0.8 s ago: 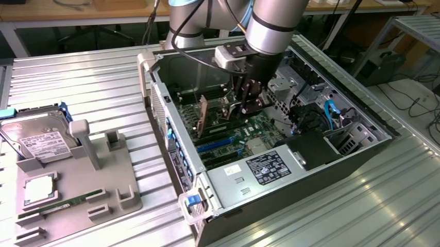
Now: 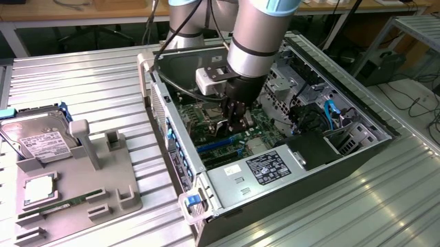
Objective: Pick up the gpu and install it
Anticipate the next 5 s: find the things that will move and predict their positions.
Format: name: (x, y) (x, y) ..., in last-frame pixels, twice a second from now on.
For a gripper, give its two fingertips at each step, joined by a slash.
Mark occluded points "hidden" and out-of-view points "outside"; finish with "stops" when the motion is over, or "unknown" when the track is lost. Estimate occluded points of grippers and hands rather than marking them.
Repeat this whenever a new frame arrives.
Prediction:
graphics card with metal bracket: (220, 130) (219, 131) (219, 132) (218, 133) (217, 134) stops
gripper: (227, 126)/(230, 132) (223, 130)/(226, 136) (222, 131)/(225, 137) (221, 132)/(225, 138) stops

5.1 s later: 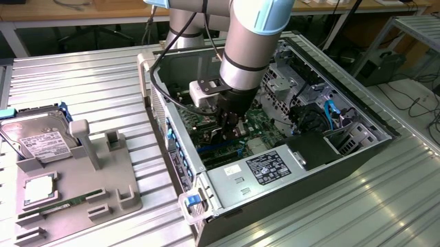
gripper: (220, 135)/(223, 140) (220, 135)/(223, 140) (220, 135)/(223, 141) (220, 136)/(223, 141) (220, 136)/(223, 142) (219, 138)/(222, 143) (219, 138)/(222, 144) (219, 138)/(222, 144) (219, 134)/(224, 143) (221, 129)/(226, 137) (223, 124)/(227, 131)

